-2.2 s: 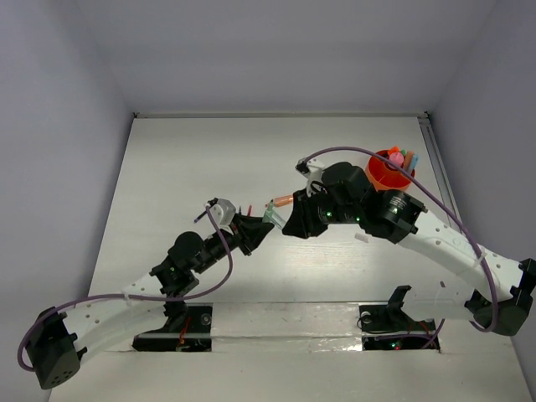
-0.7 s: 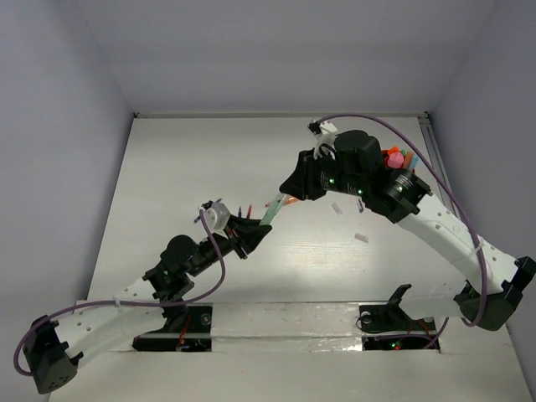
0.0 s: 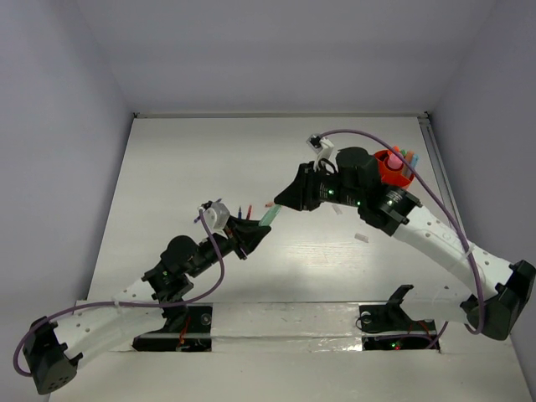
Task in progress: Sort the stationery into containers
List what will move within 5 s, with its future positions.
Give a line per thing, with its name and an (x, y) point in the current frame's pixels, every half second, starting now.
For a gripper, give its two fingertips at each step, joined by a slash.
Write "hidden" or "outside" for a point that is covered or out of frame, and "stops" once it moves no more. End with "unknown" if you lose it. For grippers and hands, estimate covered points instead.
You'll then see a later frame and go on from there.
green highlighter: (271, 214) (274, 214) (275, 215) (274, 222) (278, 221) (286, 215) (311, 206) (349, 182) (373, 170) hidden hidden
robot's left gripper: (267, 222)/(269, 225) (271, 220)/(273, 223) (274, 222)/(276, 225) (274, 232)/(276, 234) (281, 225)/(283, 228) (285, 223)/(287, 225) (279, 203)/(297, 221) (265, 209)/(286, 227) (265, 210)/(288, 223) stops
robot's right gripper: (276, 197)/(280, 196) (279, 198)/(283, 197) (276, 203)/(280, 201) (268, 217)/(272, 216) (277, 206)/(282, 205) (284, 200)/(288, 199) (307, 188)/(311, 188) (358, 164)/(363, 166) (379, 147)/(385, 149) (379, 142)/(385, 143) (382, 143)/(388, 144)

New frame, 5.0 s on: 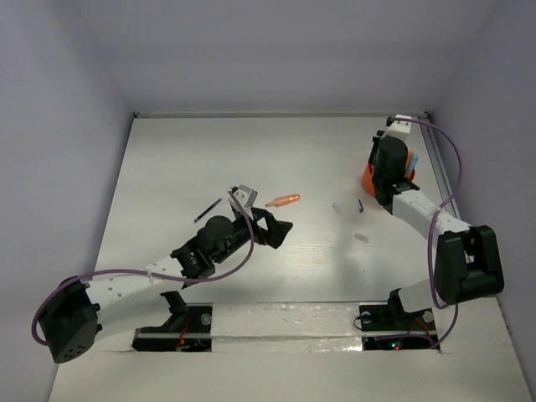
robot's left gripper: (267, 210)/(291, 223) (269, 211)/(293, 224) (270, 211)/(293, 224) (270, 211)/(293, 224) (266, 207)/(291, 218) (254, 200)/(281, 208) (247, 200)/(274, 206) (247, 200)/(272, 205) (245, 205)/(270, 209) (248, 207)/(271, 210) (253, 214)/(275, 215)
robot's right gripper: (382, 143)/(388, 144) (408, 157)/(413, 160) (408, 160)/(413, 164) (403, 160)/(416, 169) (370, 160)/(371, 160) (293, 191)/(310, 185) (293, 209)/(305, 193) (285, 207)/(296, 192) (281, 213)/(292, 202) (287, 211)/(297, 205) (290, 209)/(295, 207)

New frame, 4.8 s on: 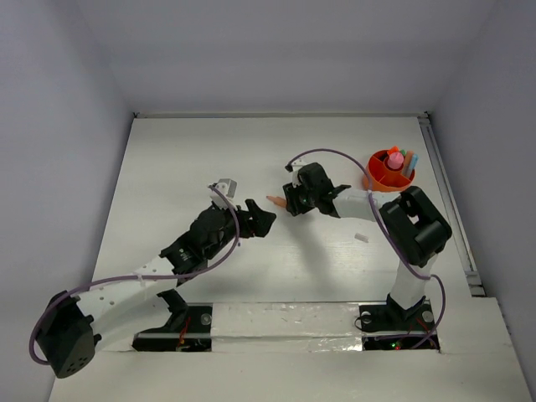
orange highlighter: (281, 203) (295, 209) (293, 210) (292, 209) (294, 207) (293, 200) (289, 195) (281, 199) stops
robot's left gripper: (251, 212)/(274, 214) (259, 207)/(280, 208) (276, 195)/(288, 195) (284, 191)/(291, 191) (275, 187)/(291, 186) (275, 190)/(289, 189) (260, 197)/(276, 201) (265, 194)/(277, 202) (273, 199)/(278, 203) stops
robot's right gripper: (288, 210)/(296, 205) (299, 219)/(303, 217) (298, 219)/(302, 217) (295, 221)/(300, 218) (298, 219)/(302, 217) (300, 218)/(304, 216) (291, 203)/(295, 201) (286, 210)/(289, 209) stops

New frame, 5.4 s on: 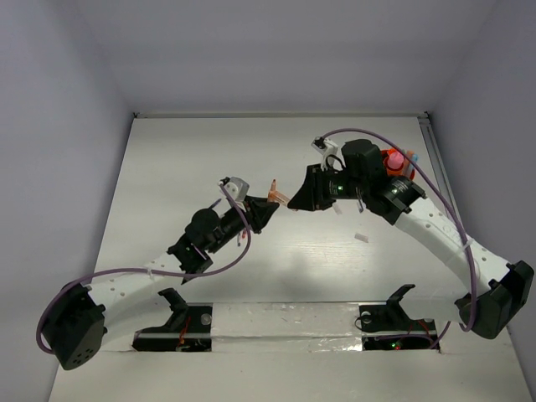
orange highlighter: (278, 197) (279, 196) (281, 192) (282, 191) (282, 191) (280, 183) (280, 185) (279, 186) (282, 184) (289, 188) (308, 178)
robot's left gripper: (274, 199)/(277, 201) (275, 204)/(278, 206) (276, 207)/(279, 208) (278, 203)/(281, 205) (281, 199)/(284, 201) (281, 193)/(283, 195) (280, 194)/(282, 196) (280, 194)/(283, 195) (282, 195)/(285, 196) (288, 196)/(290, 197) (289, 194)/(292, 196)
robot's right gripper: (289, 204)/(293, 203) (292, 185)/(296, 184) (286, 166)/(290, 165) (282, 165)/(282, 165) (280, 175)/(280, 175) (270, 186)/(286, 180) (275, 172)/(294, 167) (274, 173)/(280, 172) (278, 178)/(283, 177) (285, 182)/(290, 181) (287, 177)/(292, 177)

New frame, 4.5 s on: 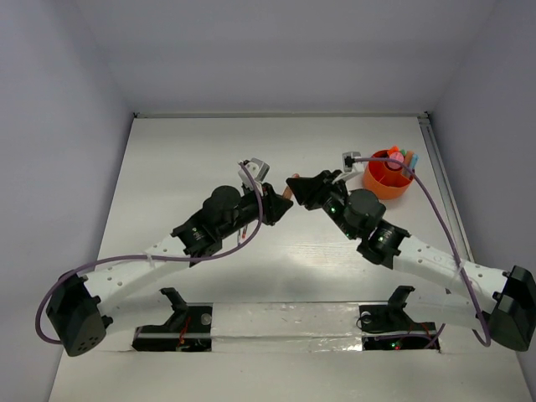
orange highlighter: (290, 188) (309, 177) (331, 167) (392, 174) (399, 178) (398, 179) hidden (400, 183) stops
robot's left gripper: (288, 197)/(290, 198) (287, 192)/(292, 194) (255, 194)/(278, 205) (255, 207)/(278, 218) (254, 207)/(277, 219) (254, 207)/(277, 219) (252, 206)/(276, 217) (247, 206)/(272, 214) (204, 184)/(228, 184) (177, 189)/(205, 187) (176, 192)/(205, 192)
robot's right gripper: (286, 183)/(291, 182) (287, 174)/(293, 174) (334, 151)/(340, 153) (404, 160)/(410, 165) (412, 161)/(418, 166) (409, 165)/(414, 170) (399, 163)/(411, 173) (360, 157)/(369, 160) (259, 198)/(259, 198) (231, 208)/(239, 205) (238, 215)/(244, 213)

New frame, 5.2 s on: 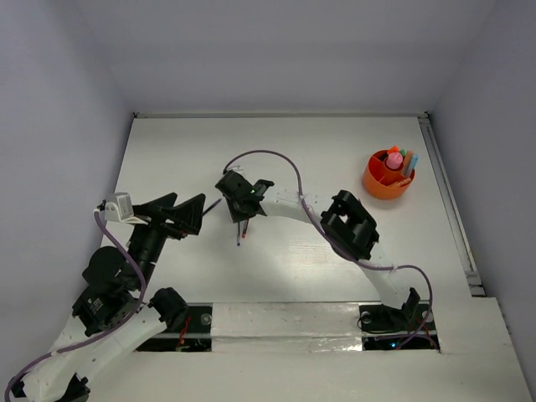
blue pen: (239, 225) (241, 224) (252, 211) (282, 208) (278, 206) (275, 209) (275, 206) (277, 207) (273, 205) (270, 203) (269, 203)
red pen: (247, 221) (255, 221) (265, 221) (274, 222) (281, 222) (286, 222) stops
robot's left gripper: (177, 192)/(205, 193) (176, 193)/(203, 193) (216, 206)/(241, 207) (259, 219)/(267, 220) (270, 216)/(279, 218) (278, 215)/(281, 216) (280, 215)/(283, 217) (279, 215)/(280, 215) (275, 215)/(276, 215) (272, 211)/(273, 212) (271, 212)/(272, 212)
robot's right gripper: (236, 217)/(242, 215) (238, 216)/(239, 216) (249, 199)/(251, 198) (281, 195)/(282, 195) (278, 192)/(279, 192) (272, 196)/(274, 195) (273, 193)/(274, 193) (276, 192)/(277, 192) (306, 192)/(309, 192) (357, 205)/(362, 207) (357, 199)/(365, 202)

